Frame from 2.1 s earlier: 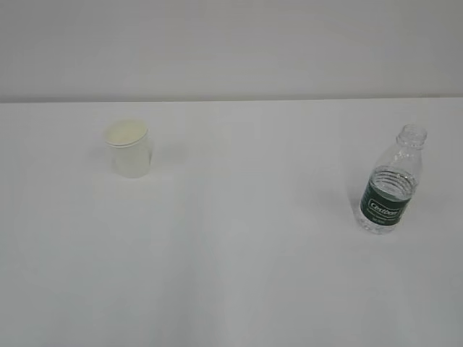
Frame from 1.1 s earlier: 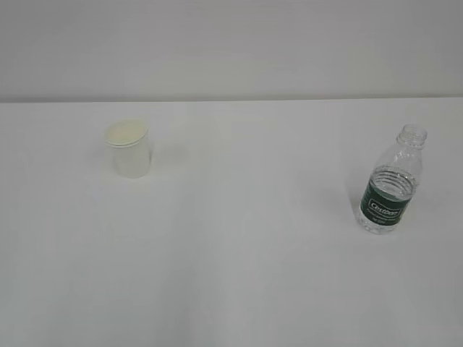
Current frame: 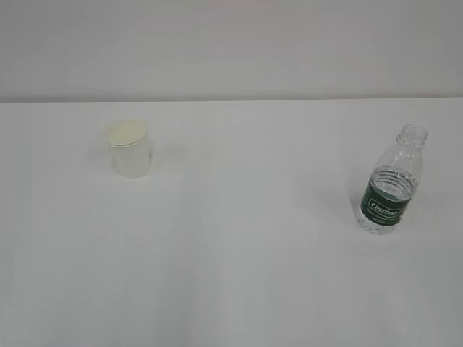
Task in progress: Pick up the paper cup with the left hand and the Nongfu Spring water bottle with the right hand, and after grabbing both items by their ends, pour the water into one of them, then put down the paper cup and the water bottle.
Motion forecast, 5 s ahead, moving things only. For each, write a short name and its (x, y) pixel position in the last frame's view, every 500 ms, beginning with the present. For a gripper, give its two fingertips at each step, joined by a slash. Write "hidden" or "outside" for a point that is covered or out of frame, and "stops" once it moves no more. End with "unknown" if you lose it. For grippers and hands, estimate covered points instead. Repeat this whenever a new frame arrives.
left gripper: outside outside outside outside outside outside outside (30, 223)/(0, 221) (33, 220)/(0, 219) (39, 220)/(0, 218) (50, 222)/(10, 217)
right gripper: outside outside outside outside outside outside outside (443, 203)/(462, 197) (427, 224)/(462, 217) (408, 236)/(456, 228) (406, 230)/(455, 224)

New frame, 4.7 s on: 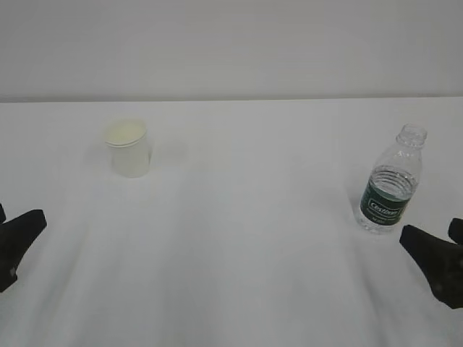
left gripper: (44, 217)/(2, 210) (55, 227)/(15, 222) (54, 202)/(13, 200) (65, 211)/(22, 209) (77, 220)/(32, 218) (81, 220)/(35, 218) stops
right gripper: (402, 233)/(451, 226) (408, 228)/(458, 223) (427, 222)/(462, 217) (422, 229)/(462, 224) (417, 236)/(462, 231) (406, 234)/(456, 229) (399, 233)/(449, 226) (390, 228)/(439, 221) (380, 221)/(428, 214) (370, 215)/(418, 208) (363, 210)/(409, 203)

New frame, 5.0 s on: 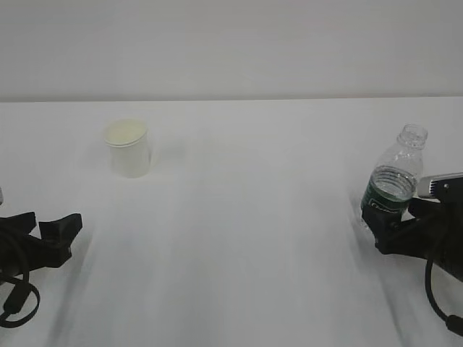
clear water bottle with green label: (391, 181) (391, 181) (391, 181) (391, 181) (389, 178) (389, 176) (386, 175) (384, 169) (389, 155) (399, 136) (408, 116)
left gripper: (81, 220)/(35, 218) (81, 220)/(35, 218) (81, 220)/(35, 218) (81, 220)/(35, 218) (80, 220)/(35, 218) (79, 220)/(35, 218) (79, 220)/(35, 218) (84, 212)/(41, 210) (95, 203)/(52, 200) (108, 196)/(65, 191) (122, 189)/(79, 183)
right gripper: (363, 212)/(409, 205) (360, 194)/(407, 187) (356, 197)/(405, 189) (353, 194)/(405, 186) (351, 188)/(402, 181) (352, 187)/(401, 179) (351, 187)/(399, 179) (349, 183)/(397, 175) (353, 172)/(400, 163) (360, 155)/(409, 147) (367, 139)/(417, 131)

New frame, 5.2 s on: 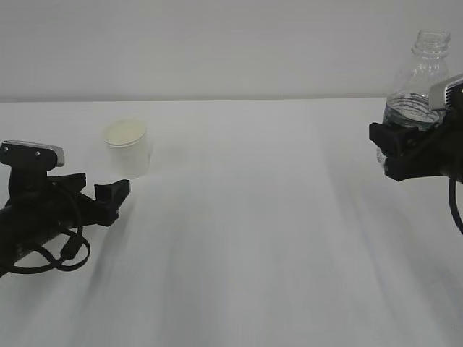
white paper cup: (129, 148) (129, 148) (129, 148) (129, 148) (129, 148) (129, 148) (127, 148) (121, 145) (114, 142) (112, 142) (112, 139)
clear water bottle with green label: (413, 107) (412, 108) (411, 109) (410, 109) (409, 110) (409, 110) (408, 111) stops
left gripper: (129, 186)/(85, 179) (134, 183)/(92, 175) (140, 180)/(99, 172) (144, 176)/(105, 169) (146, 171)/(108, 164) (148, 162)/(111, 156) (149, 158)/(111, 152) (144, 156)/(106, 150) (140, 153)/(101, 148) (139, 149)/(102, 145) (137, 147)/(103, 144)

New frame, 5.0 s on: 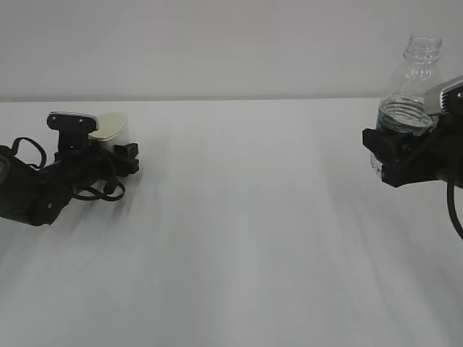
white paper cup: (112, 140) (111, 129) (120, 120) (129, 110) (144, 116) (181, 128) (231, 155) (250, 161) (265, 168) (264, 164) (267, 155)
clear water bottle with green label: (406, 113) (406, 113) (405, 114) (405, 115) (400, 122) (390, 125) (398, 108) (399, 100) (392, 99) (388, 96) (374, 99)
left gripper: (137, 148)/(103, 145) (137, 139)/(102, 133) (150, 132)/(117, 126) (164, 126)/(132, 119) (181, 138)/(150, 128) (218, 157)/(189, 144) (268, 189)/(242, 171) (287, 196)/(262, 177) (302, 205)/(279, 184) (300, 199)/(277, 180) (303, 190)/(279, 171)
right gripper: (363, 137)/(414, 129) (363, 137)/(414, 129) (363, 138)/(413, 130) (363, 139)/(412, 131) (358, 147)/(408, 138) (348, 152)/(397, 142) (354, 138)/(404, 127) (354, 136)/(403, 123) (350, 139)/(397, 124) (348, 138)/(395, 120) (340, 141)/(385, 115)

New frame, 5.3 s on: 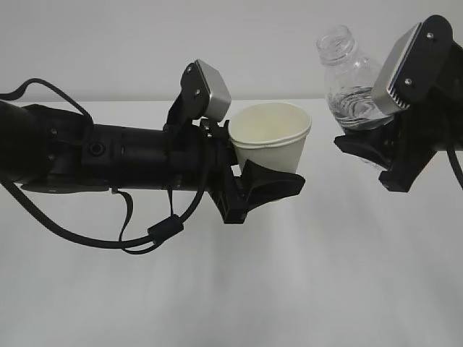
white paper cup: (268, 150) (276, 162) (286, 172) (286, 173) (286, 173) (287, 173) (287, 176) (287, 187) (288, 191) stops
clear water bottle with green label: (367, 101) (368, 97) (368, 91) (369, 92) (369, 96) (370, 97) (372, 99) (373, 101) (376, 101) (373, 102) (369, 103)
left gripper: (304, 184)/(281, 166) (310, 197)/(288, 177) (319, 207)/(297, 187) (319, 208)/(297, 188) (319, 208)/(297, 188) (319, 208)/(297, 188) (319, 210)/(297, 190) (318, 221)/(297, 201) (319, 225)/(298, 204) stops
right gripper: (335, 142)/(379, 111) (339, 138)/(381, 106) (341, 131)/(381, 97) (346, 129)/(382, 93) (350, 129)/(381, 88) (355, 129)/(381, 84) (360, 127)/(381, 80) (364, 128)/(381, 76) (368, 127)/(381, 73) (368, 127)/(375, 73) (368, 127)/(367, 75)

